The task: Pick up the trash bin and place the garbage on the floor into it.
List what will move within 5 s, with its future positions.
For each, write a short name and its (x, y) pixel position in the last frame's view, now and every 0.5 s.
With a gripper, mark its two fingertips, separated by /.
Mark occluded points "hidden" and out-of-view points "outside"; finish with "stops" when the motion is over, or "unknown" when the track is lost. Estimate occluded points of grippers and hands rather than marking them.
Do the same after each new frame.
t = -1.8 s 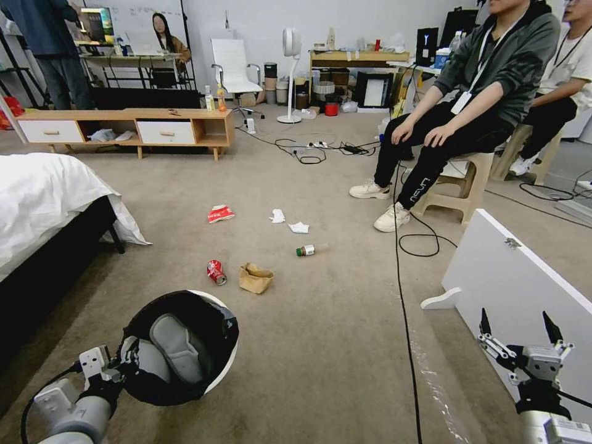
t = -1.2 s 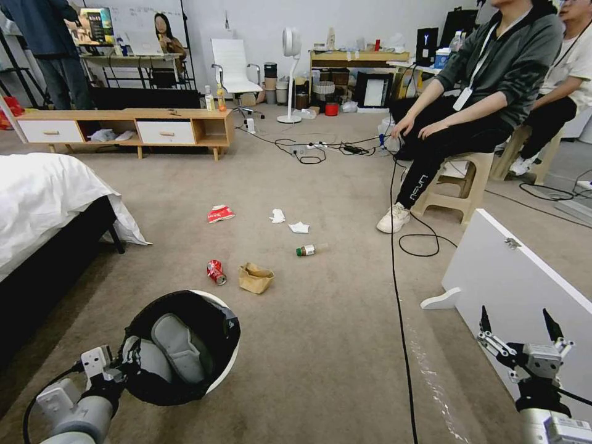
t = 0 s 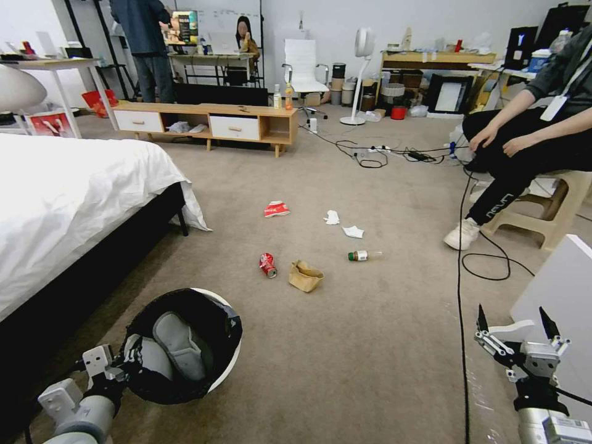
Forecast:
white trash bin with black liner: (183, 346) (185, 345) (186, 344) (187, 344) (188, 345) (188, 345) (188, 345) (190, 345) (192, 344) stops
brown paper bag: (305, 277) (306, 277) (308, 293) (311, 312) (313, 333) (315, 354) (316, 379) (316, 388) stops
crushed red soda can: (268, 265) (269, 265) (269, 280) (268, 297) (268, 315) (265, 333) (263, 355) (262, 364) stops
clear bottle with green cap: (365, 255) (366, 255) (372, 269) (378, 284) (385, 301) (390, 317) (396, 336) (398, 343) stops
robot's left gripper: (137, 342)/(140, 341) (139, 341)/(141, 340) (141, 340)/(143, 339) (141, 340)/(144, 339) (141, 340)/(144, 339) (142, 341)/(144, 340) (142, 341)/(145, 340) (143, 339)/(146, 338) (149, 335)/(152, 334) (148, 338)/(150, 337) (148, 342)/(151, 341)
robot's right gripper: (542, 313)/(481, 310) (545, 316)/(484, 311) (545, 316)/(484, 311) (545, 316)/(484, 311) (543, 315)/(482, 311) (543, 314)/(482, 310) (543, 315)/(482, 311) (524, 309)/(467, 308) (429, 305)/(393, 318) (348, 345)/(323, 364) (345, 383)/(323, 404)

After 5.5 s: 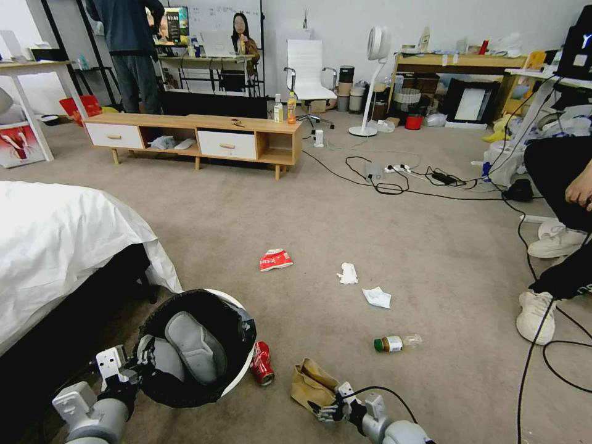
white trash bin with black liner: (197, 348) (195, 349) (196, 348) (196, 346) (197, 346) (199, 348) (208, 352) (219, 356) (225, 355) (232, 354) (233, 354)
brown paper bag: (315, 388) (305, 384) (314, 361) (329, 332) (362, 283) (351, 244) (290, 255) (229, 291) (227, 316) (234, 327) (241, 339)
robot's left gripper: (149, 342)/(152, 341) (148, 343)/(151, 342) (149, 343)/(151, 342) (149, 343)/(151, 342) (149, 340)/(152, 339) (153, 341)/(156, 340) (162, 340)/(165, 339) (174, 343)/(177, 343) (178, 342)/(180, 341) (186, 342)/(188, 341) (190, 343)/(193, 342)
robot's right gripper: (333, 385)/(310, 404) (319, 386)/(300, 401) (315, 389)/(309, 393) (322, 367)/(322, 367) (388, 275)/(388, 275) (381, 229)/(381, 229) (295, 234)/(294, 234) (249, 276)/(249, 276) (246, 301)/(246, 301) (254, 310)/(254, 311) (262, 307)/(250, 324)

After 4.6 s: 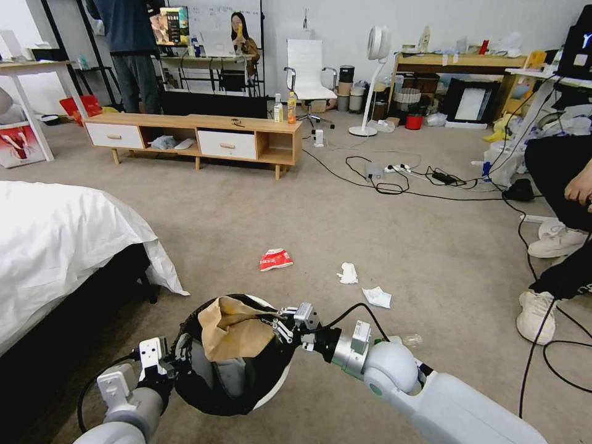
white trash bin with black liner: (233, 354) (233, 354) (232, 353) (231, 353) (230, 353) (227, 354) (217, 349) (206, 334) (203, 327) stops
brown paper bag: (235, 329) (243, 341) (251, 353) (245, 362) (243, 364) (240, 366) (231, 360) (224, 344) (223, 337) stops
robot's left gripper: (187, 342)/(190, 341) (191, 343)/(194, 342) (187, 342)/(189, 341) (184, 342)/(187, 341) (183, 341)/(186, 340) (179, 343)/(182, 342) (169, 338)/(171, 337) (156, 323)/(158, 322) (151, 316)/(154, 315) (152, 319)/(155, 318) (155, 323)/(158, 322)
robot's right gripper: (255, 311)/(254, 313) (264, 305)/(249, 326) (271, 294)/(246, 330) (300, 325)/(271, 349) (292, 320)/(262, 343) (307, 234)/(273, 255) (385, 220)/(349, 233) (402, 254)/(368, 267) (372, 292)/(342, 307) (334, 331)/(307, 349) (284, 334)/(254, 345)

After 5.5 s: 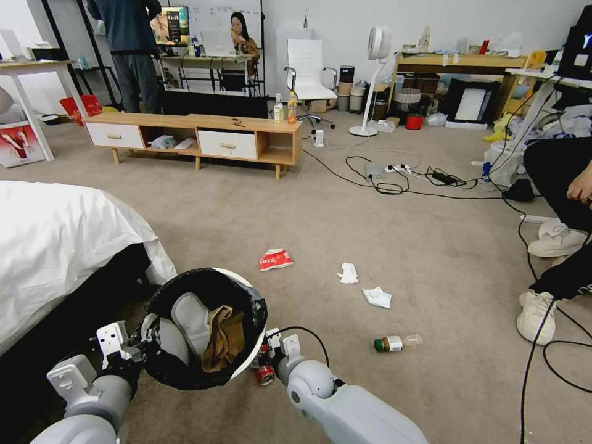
white trash bin with black liner: (204, 328) (206, 327) (206, 326) (207, 329) (208, 332) (210, 332) (208, 331) (209, 330) (212, 331) (215, 334) (216, 336)
brown paper bag: (223, 339) (224, 337) (225, 336) (225, 339) (225, 342) (227, 341) (226, 340) (227, 340) (229, 341) (231, 345) (233, 347)
crushed red soda can: (262, 364) (262, 364) (262, 364) (262, 365) (262, 365) (265, 361) (276, 352) (318, 321) (340, 278) (305, 233) (277, 232)
robot's left gripper: (154, 322)/(157, 321) (154, 320)/(157, 319) (155, 320)/(158, 319) (155, 324)/(158, 322) (155, 326)/(157, 325) (156, 325)/(159, 324) (156, 325)/(159, 324) (154, 321)/(157, 320) (159, 323)/(162, 322) (162, 326)/(165, 325) (167, 328)/(170, 327)
robot's right gripper: (276, 342)/(245, 353) (286, 354)/(258, 367) (289, 357)/(261, 370) (285, 365)/(258, 379) (283, 365)/(257, 380) (273, 367)/(260, 374) (272, 365)/(266, 368) (315, 335)/(311, 337) (368, 279)/(362, 280) (327, 214)/(321, 219) (260, 256)/(255, 264)

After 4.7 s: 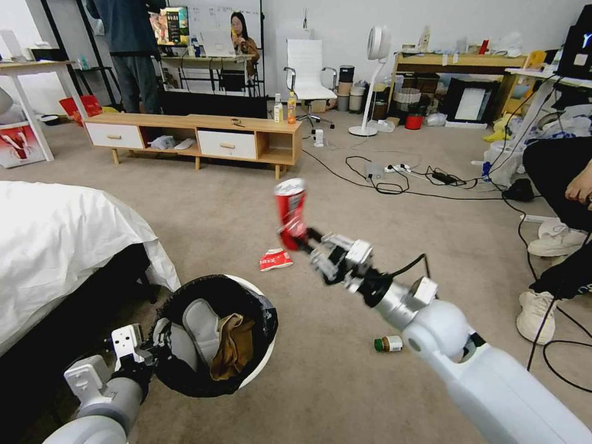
brown paper bag: (232, 346) (233, 348) (235, 351) (236, 351) (236, 347) (237, 343) (239, 339) (240, 336) stops
crushed red soda can: (291, 215) (267, 244) (242, 274) (221, 304) (218, 333) (216, 357) (216, 354) (217, 351) stops
clear bottle with green cap: (398, 343) (398, 343) (398, 343) (398, 343) (398, 343) (398, 343) (398, 343) (398, 343) (390, 340) (380, 336) (376, 336)
robot's right gripper: (308, 223)/(302, 229) (235, 281)/(231, 290) (227, 305)/(222, 313) (233, 307)/(227, 315) (242, 311)/(218, 332) (252, 292)/(220, 317) (325, 185)/(289, 209) (433, 227)/(391, 234) (447, 275)/(406, 278) (453, 299)/(411, 297) (451, 303)/(408, 303)

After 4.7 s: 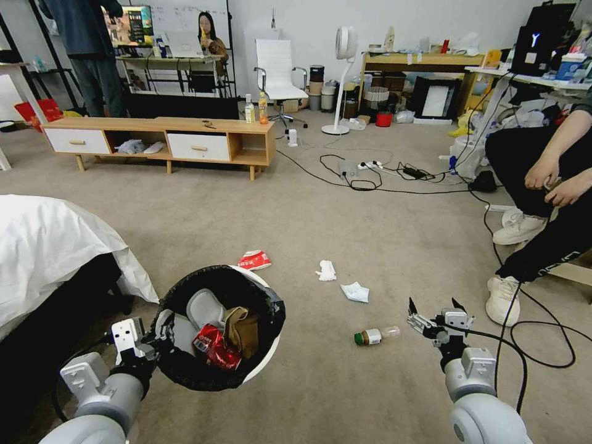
clear bottle with green cap: (376, 336) (376, 337) (376, 338) (385, 367) (390, 386) (389, 385) (389, 385) (389, 385) (389, 385) (391, 387) (393, 390)
robot's right gripper: (453, 302)/(411, 301) (448, 303)/(405, 302) (441, 303)/(399, 302) (439, 302)/(397, 301) (438, 301)/(397, 301) (442, 328)/(403, 314) (416, 380)/(383, 356) (403, 384)/(372, 359) (401, 378)/(374, 355) (407, 388)/(380, 364) (408, 396)/(381, 371)

